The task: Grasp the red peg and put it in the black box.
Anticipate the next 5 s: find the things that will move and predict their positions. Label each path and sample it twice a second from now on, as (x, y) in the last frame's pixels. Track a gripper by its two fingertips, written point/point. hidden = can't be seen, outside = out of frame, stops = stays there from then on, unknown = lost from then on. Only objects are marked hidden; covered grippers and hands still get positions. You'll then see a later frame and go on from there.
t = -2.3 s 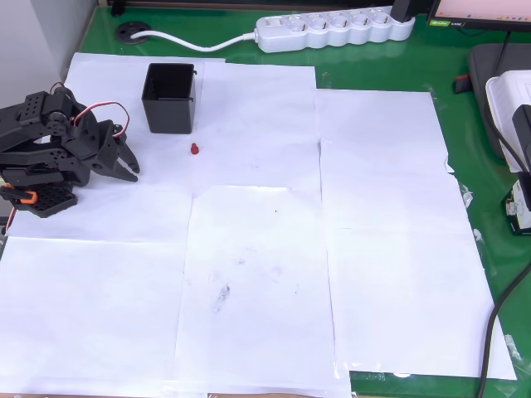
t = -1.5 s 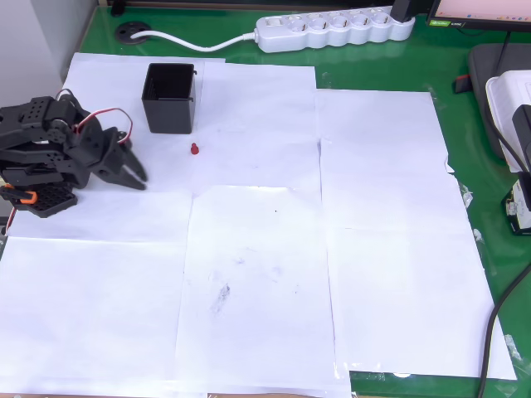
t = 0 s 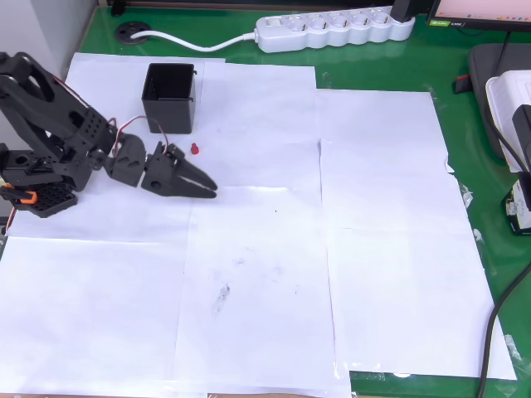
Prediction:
red peg: (194, 149) (194, 149) (194, 149) (194, 149) hidden hidden hidden hidden (194, 152) (195, 159) (199, 164)
black robot gripper: (216, 196)/(217, 188) (201, 192)/(200, 185) (200, 185)/(199, 179) (199, 173)/(198, 167) (204, 160)/(202, 153) (210, 148)/(207, 140) (205, 145)/(202, 138) (200, 142)/(197, 136) (195, 145)/(192, 139) (192, 156)/(191, 150) (195, 162)/(194, 156)

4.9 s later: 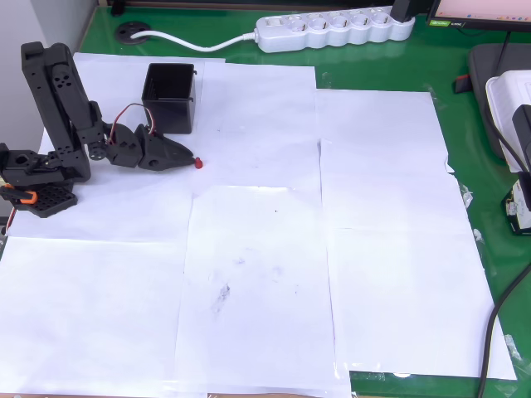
red peg: (198, 163) (201, 165) (209, 162) (217, 160) (224, 160) stops
black robot gripper: (195, 161)/(193, 155) (197, 166)/(196, 160) (206, 166)/(204, 160) (212, 166)/(211, 159) (215, 167)/(213, 160) (217, 171)/(213, 157) (217, 175)/(212, 151) (218, 176)/(210, 146) (227, 174)/(218, 144) stops

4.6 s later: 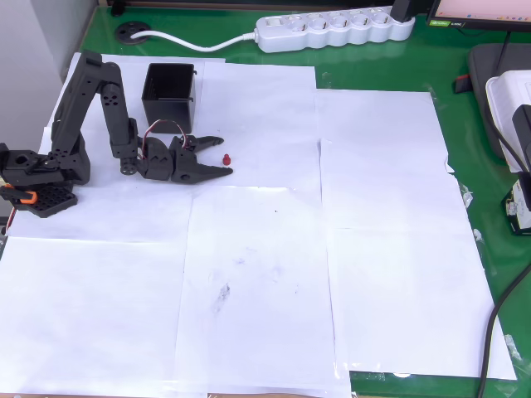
red peg: (227, 160) (227, 160) (227, 160) (227, 160) (227, 160) (227, 160) (227, 159) (229, 149) (227, 89) (194, 57) (171, 68)
black robot gripper: (233, 171)/(224, 140) (228, 171)/(219, 140) (228, 170)/(219, 141) (227, 170)/(219, 142) (228, 169)/(221, 145) (229, 166)/(224, 150) (230, 164)/(227, 155) (232, 154)/(229, 144) (230, 94)/(226, 84) (197, 64)/(193, 55) (171, 76)/(169, 68)

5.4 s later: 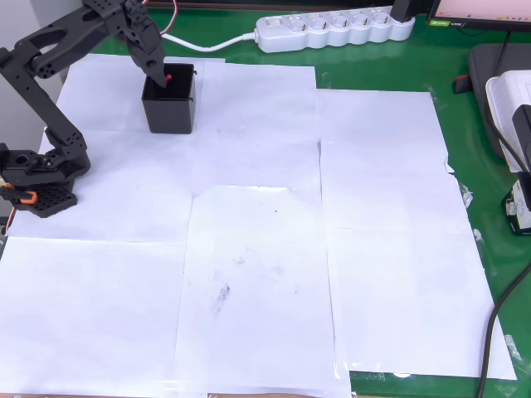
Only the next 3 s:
black robot gripper: (164, 87)/(165, 78) (165, 94)/(167, 78) (153, 123)/(154, 110) (140, 152)/(141, 142) (129, 180)/(130, 172) (133, 181)/(134, 173) (136, 178)/(137, 170)

